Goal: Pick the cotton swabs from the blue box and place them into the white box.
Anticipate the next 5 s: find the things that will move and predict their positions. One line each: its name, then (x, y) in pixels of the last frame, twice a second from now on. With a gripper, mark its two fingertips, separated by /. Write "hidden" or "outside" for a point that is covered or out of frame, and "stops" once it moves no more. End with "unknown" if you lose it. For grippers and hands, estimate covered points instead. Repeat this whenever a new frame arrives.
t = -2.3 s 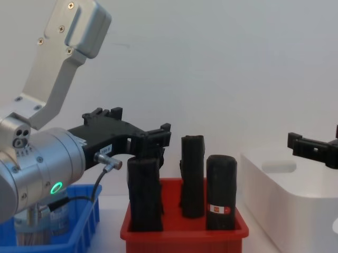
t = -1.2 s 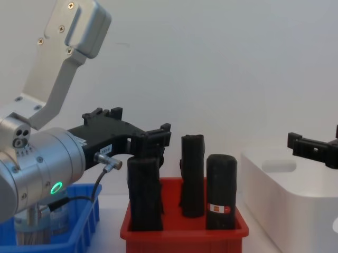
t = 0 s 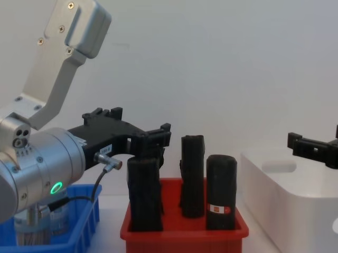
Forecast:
black bag roll with red-white label: (221, 204) (221, 204) (221, 204) (221, 204) (221, 204) (221, 204) (221, 204) (221, 204) (221, 204) (221, 204) (219, 194)
right gripper: (292, 140)/(337, 131) (290, 142)/(335, 132) (288, 144)/(333, 132) (280, 148)/(322, 136) (255, 156)/(295, 142) (227, 168)/(267, 150) (212, 180)/(252, 161) (202, 189)/(243, 171) (200, 192)/(238, 177) (203, 192)/(236, 180) (205, 179)/(234, 170)

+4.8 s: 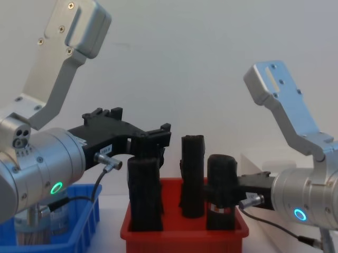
black bag roll with red-white label: (221, 204) (216, 177) (224, 115) (265, 66) (317, 74) (329, 106) hidden hidden hidden hidden hidden
left gripper: (118, 114)/(166, 132) (118, 114)/(166, 132) (118, 114)/(166, 132) (118, 114)/(166, 132) (118, 114)/(166, 132) (118, 114)/(166, 132) (118, 114)/(166, 132) (106, 104)/(154, 122) (84, 103)/(131, 119) (56, 130)/(100, 143) (35, 155)/(78, 168)
right gripper: (206, 192)/(235, 181) (204, 160)/(232, 152) (213, 97)/(242, 93) (255, 48)/(285, 45) (306, 58)/(335, 56) (316, 93)/(337, 88) (308, 103)/(337, 99) (306, 106)/(337, 100) stops

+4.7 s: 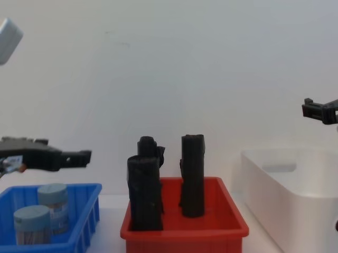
cotton swab jar with blue lid: (33, 232) (33, 232) (33, 232) (33, 232) (34, 232) (34, 232) (32, 232) (31, 231) (31, 231) (31, 224) (33, 187)
left gripper: (43, 145)/(87, 157) (30, 162)/(73, 176) (17, 180)/(59, 194) (12, 193)/(53, 207) (11, 202)/(53, 214) (13, 207)/(52, 218) (14, 209)/(50, 218) (15, 210)/(49, 219) (15, 210)/(49, 219) (15, 203)/(49, 211) (16, 164)/(49, 173)

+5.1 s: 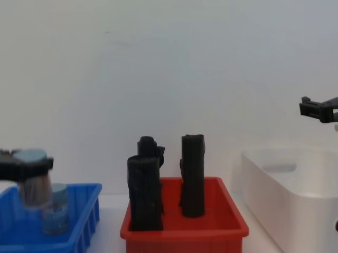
cotton swab jar with blue lid: (34, 179) (48, 112) (76, 62) (106, 42) (127, 37) (147, 41) (157, 47) (167, 50) (174, 54) (181, 60) (186, 63)
left gripper: (17, 155)/(50, 163) (28, 89)/(62, 98) (55, 39)/(88, 46) (85, 19)/(117, 25) (106, 15)/(138, 20) (126, 19)/(158, 24) (137, 26)/(170, 30) (146, 28)/(178, 32) (154, 32)/(186, 36) (161, 38)/(193, 42) (166, 41)/(199, 45)
right gripper: (304, 105)/(337, 98) (280, 99)/(323, 85) (260, 96)/(305, 77) (243, 92)/(287, 72) (215, 85)/(259, 63) (191, 77)/(236, 52) (183, 79)/(228, 52) (173, 91)/(216, 61) (168, 96)/(211, 65) stops

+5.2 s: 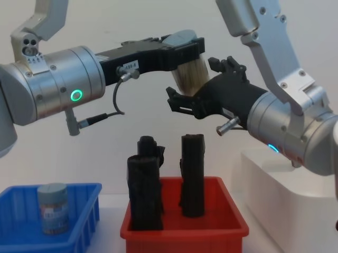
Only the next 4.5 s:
cotton swab jar with blue lid: (188, 63) (192, 62) (193, 62) (193, 62) (212, 61) (251, 71) (298, 94) (315, 98) (326, 159) (333, 203)
left gripper: (167, 42)/(201, 45) (171, 41)/(205, 44) (172, 41)/(206, 44) (170, 40)/(211, 45) stops
right gripper: (171, 95)/(213, 64) (174, 93)/(212, 67) (177, 91)/(212, 72) (177, 91)/(212, 72) (197, 89)/(231, 72) (235, 95)/(269, 81) (280, 116)/(314, 103) (299, 120)/(330, 108) (291, 109)/(324, 92) (284, 100)/(316, 79)

